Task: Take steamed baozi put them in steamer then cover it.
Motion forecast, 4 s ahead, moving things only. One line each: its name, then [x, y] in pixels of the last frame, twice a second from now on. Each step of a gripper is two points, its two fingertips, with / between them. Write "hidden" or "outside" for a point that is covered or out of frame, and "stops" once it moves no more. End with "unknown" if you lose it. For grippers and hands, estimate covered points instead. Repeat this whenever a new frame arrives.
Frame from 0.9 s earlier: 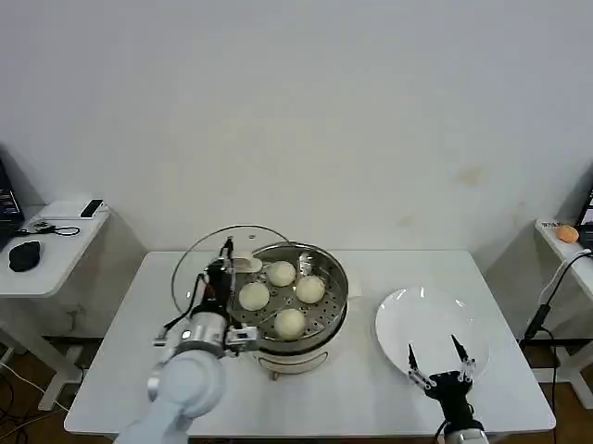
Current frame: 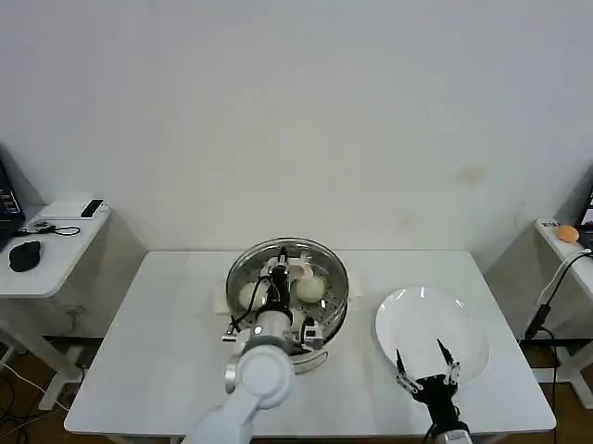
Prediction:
robot's left gripper: [290, 253]/[290, 253] [289, 255]/[289, 255] [291, 256]/[291, 256] [291, 246]/[294, 271] [287, 247]/[291, 272] [282, 257]/[287, 283] [251, 257]/[269, 283] [166, 295]/[207, 305] [136, 361]/[177, 361]
robot's right gripper: [400, 346]/[434, 338] [397, 348]/[430, 339] [393, 349]/[427, 340] [391, 350]/[424, 340] [387, 351]/[421, 341] [385, 352]/[419, 342] [384, 354]/[417, 344] [384, 358]/[418, 347] [389, 359]/[423, 349]

